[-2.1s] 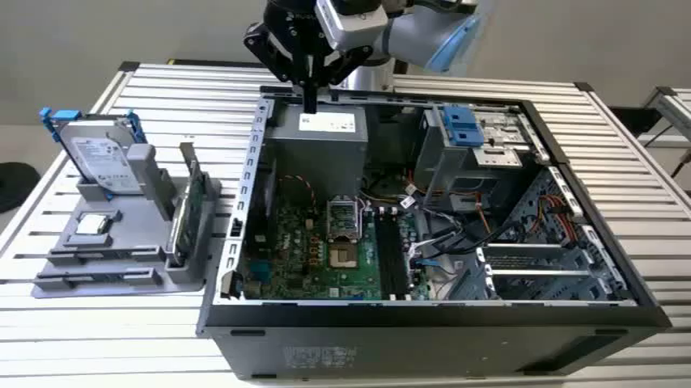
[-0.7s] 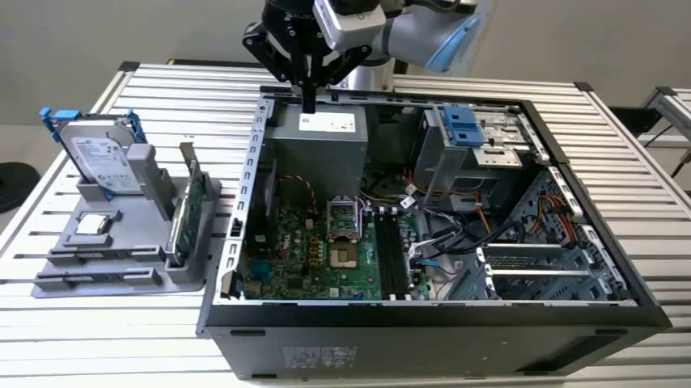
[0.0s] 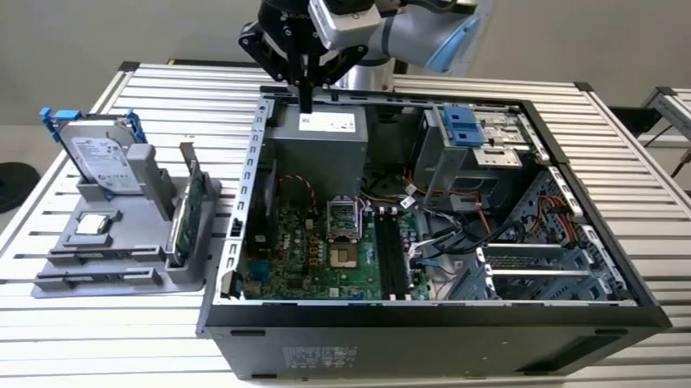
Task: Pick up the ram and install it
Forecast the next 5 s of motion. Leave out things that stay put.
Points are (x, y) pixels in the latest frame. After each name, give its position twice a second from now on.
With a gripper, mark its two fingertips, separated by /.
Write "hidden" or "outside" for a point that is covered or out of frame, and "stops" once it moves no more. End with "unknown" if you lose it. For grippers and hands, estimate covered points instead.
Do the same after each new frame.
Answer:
gripper: (307, 109)/(307, 109) (305, 109)/(305, 109) (303, 109)/(303, 109) (301, 109)/(301, 109) (300, 109)/(300, 109) (298, 109)/(298, 109) (297, 109)/(297, 109) (295, 109)/(295, 109) stops

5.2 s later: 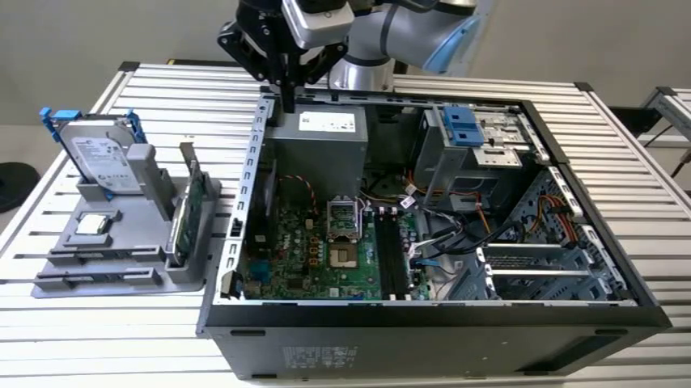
gripper: (290, 109)/(290, 109) (287, 109)/(287, 109) (283, 109)/(283, 109) (280, 109)/(280, 109) (277, 109)/(277, 109) (274, 109)/(274, 109) (271, 109)/(271, 109) (268, 109)/(268, 109) (266, 108)/(266, 108) (262, 108)/(262, 108) (259, 108)/(259, 108)

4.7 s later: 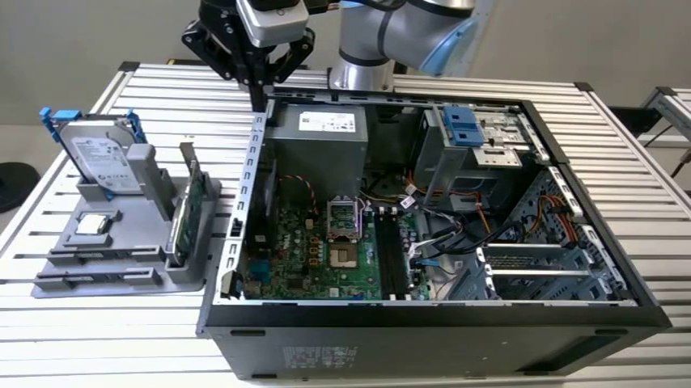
gripper: (261, 108)/(261, 108) (257, 108)/(257, 108) (254, 108)/(254, 108) (250, 108)/(250, 108) (247, 108)/(247, 108) (243, 108)/(243, 108) (240, 108)/(240, 108) (236, 108)/(236, 108) (233, 108)/(233, 108) (229, 108)/(229, 108) (225, 108)/(225, 108)

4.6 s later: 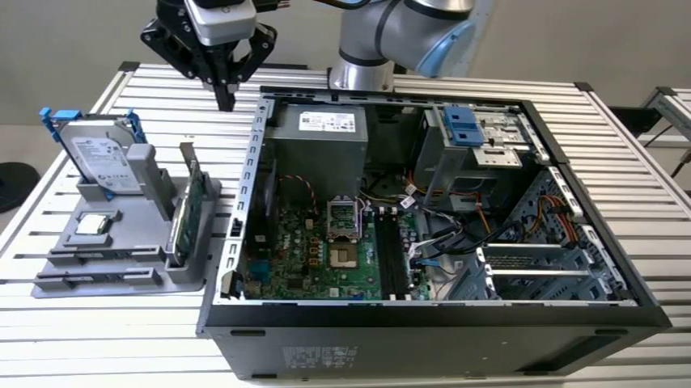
gripper: (228, 108)/(228, 108) (224, 108)/(224, 108) (220, 108)/(220, 108) (216, 108)/(216, 108) (212, 107)/(212, 107) (208, 107)/(208, 107) (205, 107)/(205, 107) (201, 107)/(201, 107) (197, 107)/(197, 107) (193, 107)/(193, 107) (189, 107)/(189, 107)

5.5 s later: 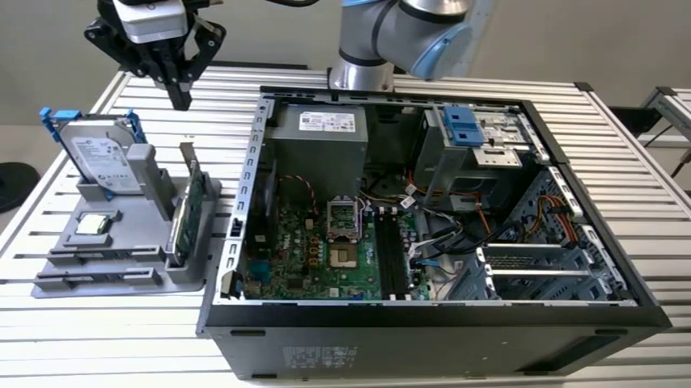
gripper: (185, 107)/(185, 107) (181, 107)/(181, 107) (177, 107)/(177, 107) (173, 107)/(173, 107) (169, 107)/(169, 107) (165, 107)/(165, 107) (161, 107)/(161, 107) (157, 106)/(157, 106) (153, 106)/(153, 106) (149, 106)/(149, 106) (145, 106)/(145, 106)

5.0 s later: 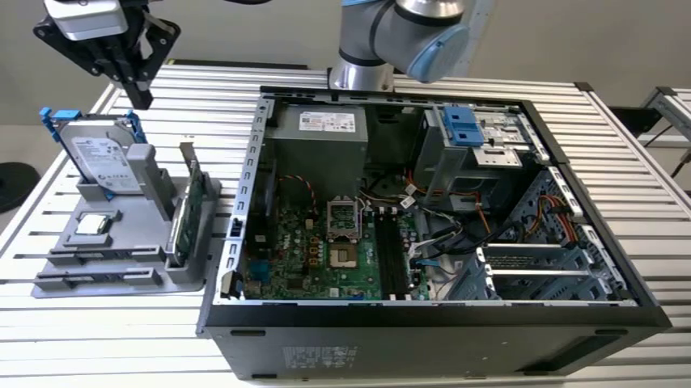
gripper: (145, 106)/(145, 106) (141, 106)/(141, 106) (137, 106)/(137, 106) (133, 106)/(133, 106) (129, 106)/(129, 106) (124, 106)/(124, 106) (120, 106)/(120, 106) (113, 106)/(113, 106) (108, 106)/(108, 106) (102, 105)/(102, 105) (97, 105)/(97, 105)

